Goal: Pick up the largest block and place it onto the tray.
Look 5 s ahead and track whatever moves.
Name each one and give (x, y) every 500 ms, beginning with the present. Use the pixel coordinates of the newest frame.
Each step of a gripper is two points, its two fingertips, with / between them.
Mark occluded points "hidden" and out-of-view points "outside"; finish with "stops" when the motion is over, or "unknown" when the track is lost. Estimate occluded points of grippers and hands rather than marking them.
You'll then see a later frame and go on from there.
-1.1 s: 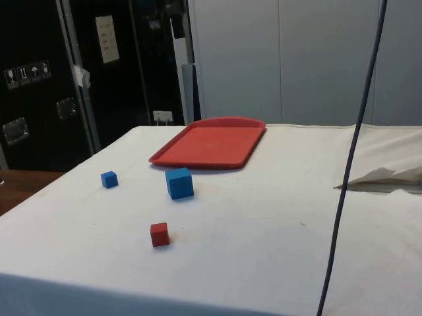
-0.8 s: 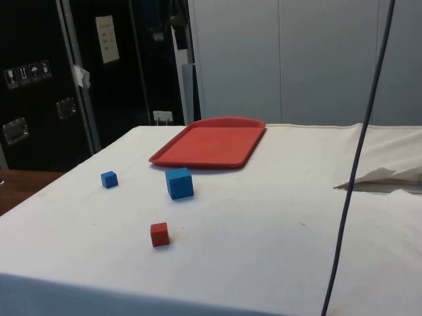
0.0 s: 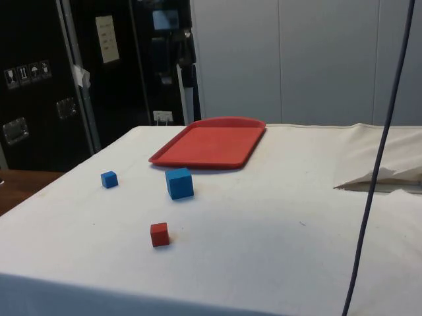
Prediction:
large blue block: (179, 184) (179, 184) (179, 184) (179, 184) (179, 184) (179, 184) (178, 180) (176, 176) (172, 161) (169, 139) (169, 121)
robot gripper: (169, 94)/(188, 86) (172, 117)/(189, 105) (171, 134)/(186, 120) (172, 150)/(184, 135) (173, 167)/(182, 150) (175, 183)/(180, 165) (174, 182)/(179, 167) (174, 182)/(177, 170) (170, 168)/(174, 158) (167, 145)/(171, 136) (167, 127)/(172, 119)

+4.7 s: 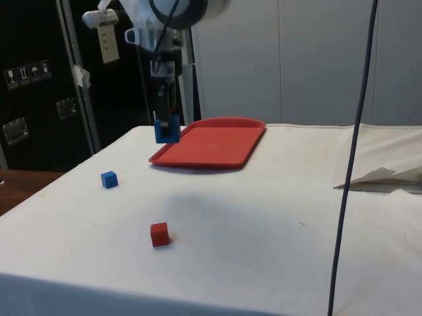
large blue block: (167, 129) (171, 116) (179, 111) (188, 107) (198, 104) (205, 108) (209, 118) (211, 126) (212, 133) (213, 138) (212, 139)
robot gripper: (166, 136)/(170, 127) (169, 121)/(173, 114) (177, 115)/(182, 109) (186, 112)/(192, 105) (196, 109)/(201, 103) (202, 113)/(207, 107) (206, 123)/(211, 116) (208, 131)/(214, 124) (210, 137)/(215, 130) (210, 141)/(217, 131) (208, 139)/(218, 127)

